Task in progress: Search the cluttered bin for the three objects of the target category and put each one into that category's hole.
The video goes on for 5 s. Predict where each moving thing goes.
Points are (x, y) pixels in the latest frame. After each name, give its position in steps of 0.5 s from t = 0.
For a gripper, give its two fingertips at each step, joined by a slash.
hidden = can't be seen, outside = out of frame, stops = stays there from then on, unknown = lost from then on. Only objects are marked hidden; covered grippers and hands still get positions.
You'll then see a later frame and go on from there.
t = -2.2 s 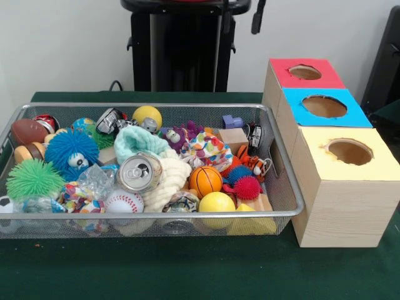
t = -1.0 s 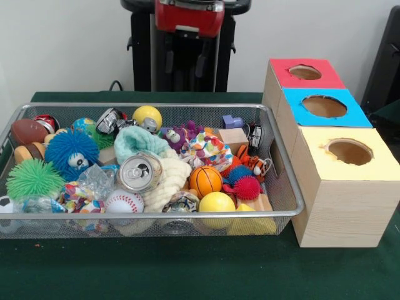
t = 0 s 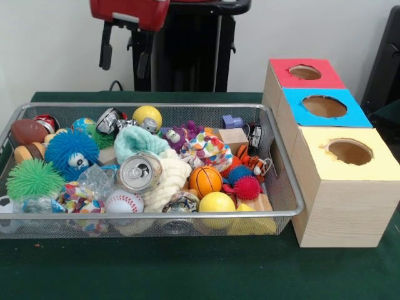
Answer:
gripper: (132, 74)/(104, 68) (161, 84)/(133, 80) (206, 97)/(180, 95) (232, 110)/(207, 109) (234, 135)/(208, 134) (225, 153)/(199, 152) (218, 161)/(193, 160) (224, 158)/(198, 157) (223, 155)/(199, 154) (223, 160)/(200, 160) (225, 163)/(203, 163)

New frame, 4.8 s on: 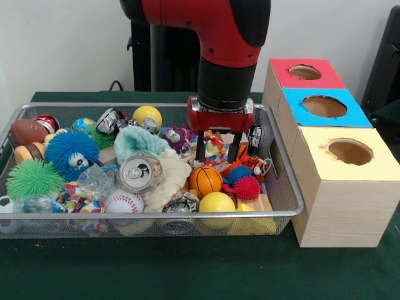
crumpled colorful dotted paper: (207, 152) (207, 152) (206, 153) (204, 153) (201, 152) (198, 145) (194, 119) (200, 97) (232, 86) (297, 78) (344, 74)
gripper: (224, 162)/(201, 162) (225, 160)/(204, 160) (221, 154)/(200, 154) (215, 155)/(195, 155) (202, 158)/(201, 158) (201, 150)/(201, 150) (200, 120)/(200, 120) (204, 96)/(204, 96) (242, 83)/(242, 83) (298, 75)/(298, 75) (345, 71)/(345, 71)

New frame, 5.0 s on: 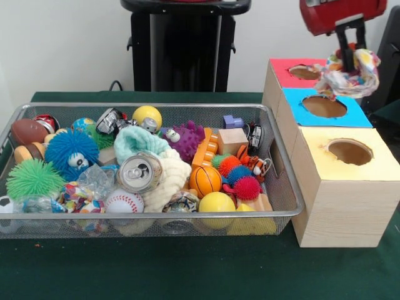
crumpled colorful dotted paper: (349, 74) (360, 79) (339, 96) (321, 111) (329, 120) (342, 125) (349, 128) (350, 131) (351, 141) (341, 158) (341, 154)
gripper: (353, 71)/(353, 71) (366, 76)/(366, 76) (343, 94)/(343, 94) (326, 110)/(326, 110) (335, 117)/(335, 117) (345, 123)/(345, 123) (353, 126)/(353, 126) (354, 127)/(354, 127) (358, 138)/(358, 138) (346, 158)/(346, 158) (342, 156)/(342, 156)

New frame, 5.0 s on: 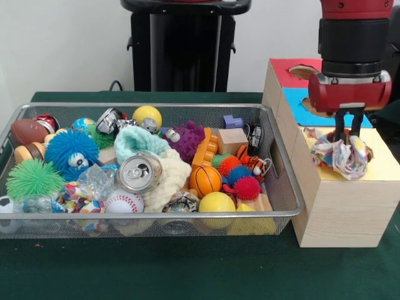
crumpled colorful dotted paper: (341, 154) (344, 138) (346, 140) (348, 143) (348, 145) (348, 147) (350, 152) hidden hidden hidden hidden
gripper: (342, 156)/(342, 156) (346, 134)/(346, 134) (348, 138)/(348, 138) (349, 144)/(349, 144) (347, 148)/(347, 148) (346, 155)/(346, 155) (343, 163)/(343, 163) (344, 175)/(340, 175) (351, 175)/(331, 174) (353, 156)/(333, 155) (362, 104)/(336, 104)

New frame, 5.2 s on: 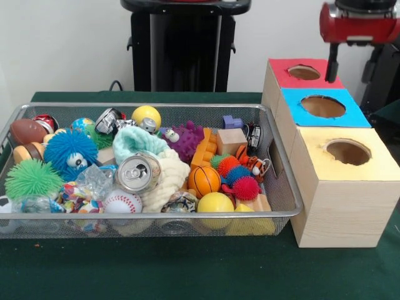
gripper: (356, 80)/(330, 80) (334, 68)/(308, 67) (283, 74)/(257, 71) (230, 77)/(204, 72) (190, 85)/(163, 79) (151, 95)/(124, 88) (131, 106)/(102, 99) (122, 123)/(91, 117) (105, 145)/(73, 139) (89, 160)/(57, 155) (85, 178)/(54, 174)

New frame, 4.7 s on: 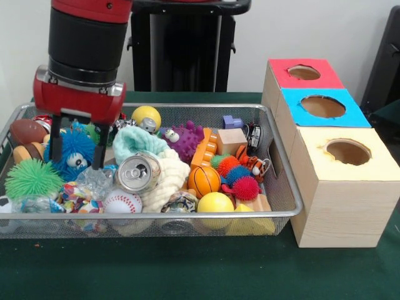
gripper: (86, 165)/(55, 160) (83, 182)/(52, 177) (80, 186)/(49, 182) (92, 192)/(60, 188) (105, 202)/(75, 200) (103, 210)/(73, 208) (103, 212)/(75, 210) (111, 215)/(83, 214) (110, 215)/(83, 214) (104, 215)/(76, 214) (67, 202)/(39, 199)

